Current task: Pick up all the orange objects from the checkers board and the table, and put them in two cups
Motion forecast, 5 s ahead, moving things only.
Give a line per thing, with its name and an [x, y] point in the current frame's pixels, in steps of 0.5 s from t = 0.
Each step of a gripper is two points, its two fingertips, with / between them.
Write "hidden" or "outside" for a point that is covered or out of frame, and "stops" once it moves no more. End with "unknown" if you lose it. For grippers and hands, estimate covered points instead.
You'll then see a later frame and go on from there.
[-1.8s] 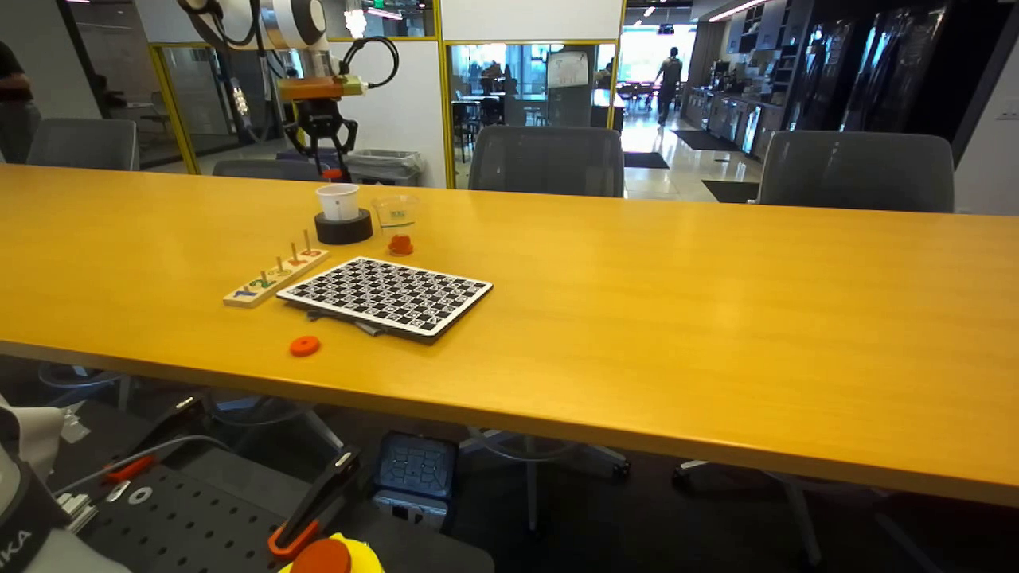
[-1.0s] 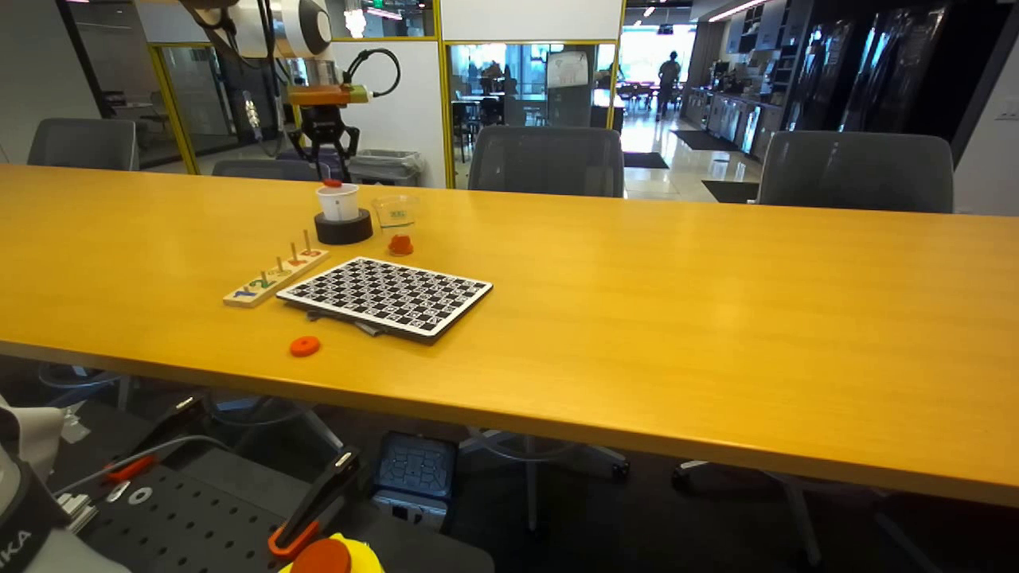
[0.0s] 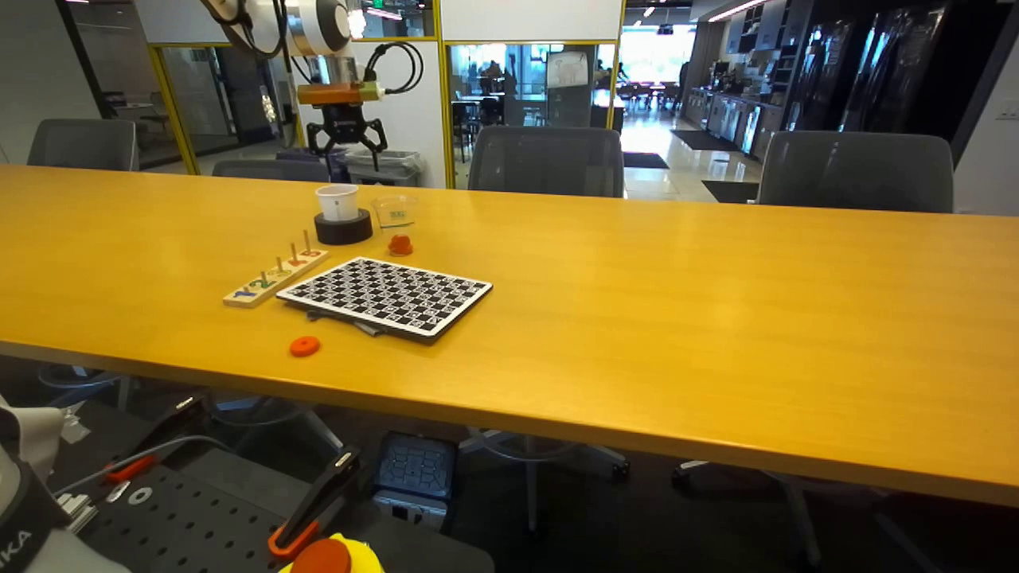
gripper: [377, 170]/[335, 175] [380, 188]/[338, 191] [371, 214]/[331, 215] [350, 255]/[303, 255] [321, 318]/[267, 313] [336, 303]/[287, 292] [322, 323]/[275, 309] [317, 341]/[271, 326] [320, 359]/[275, 343] [326, 350]/[284, 336] [324, 349]/[284, 334]

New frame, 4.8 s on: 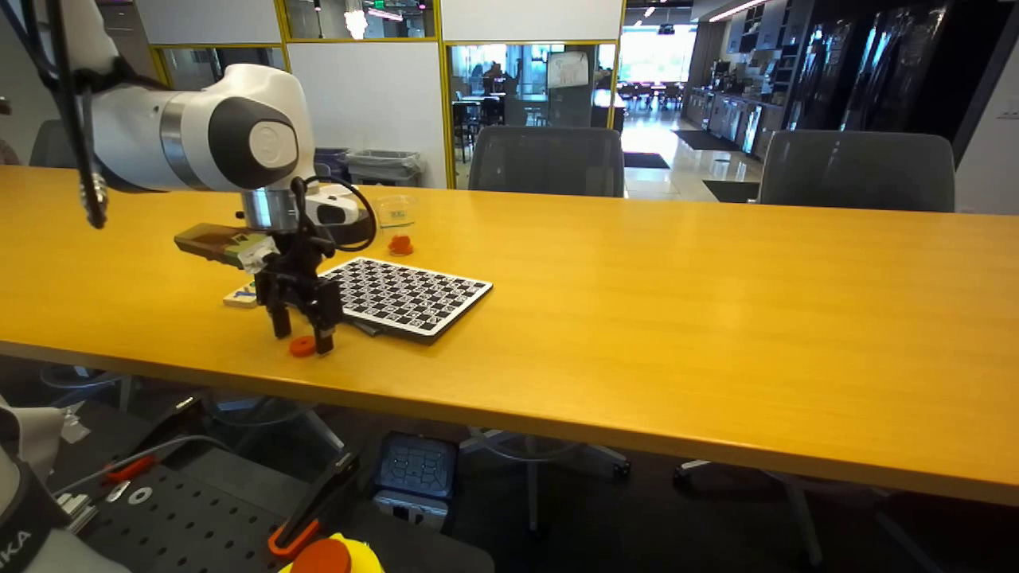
orange ring: [304, 345] [304, 345] [304, 345] [304, 345] [304, 345] [303, 345] [305, 341] [309, 297] [321, 227] [353, 179] [381, 174]
gripper: [324, 349]/[284, 335] [326, 346]/[287, 331] [334, 348]/[293, 329] [336, 353]/[293, 332] [329, 356]/[284, 336] [321, 356]/[282, 340] [314, 349]/[293, 341] [321, 316]/[299, 311] [337, 222]/[313, 223] [367, 174]/[344, 177] [398, 176]/[377, 179]

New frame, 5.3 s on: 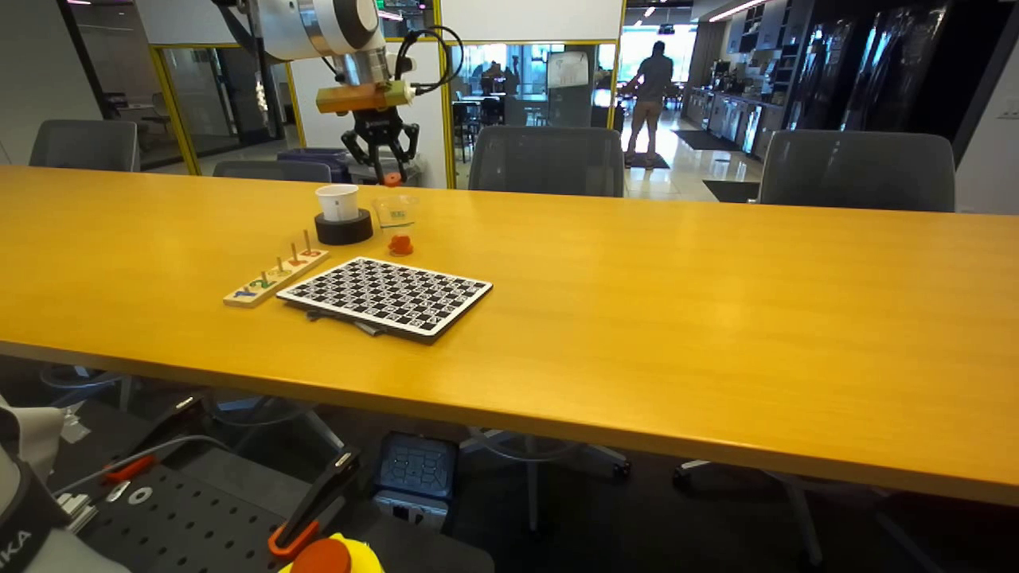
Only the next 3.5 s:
orange ring: [392, 178] [392, 183] [395, 212] [399, 239] stops
gripper: [404, 181]/[384, 183] [403, 185]/[384, 187] [401, 188]/[381, 189] [410, 185]/[371, 187] [403, 180]/[355, 184] [371, 174]/[315, 182] [343, 163]/[281, 169] [330, 157]/[268, 159]

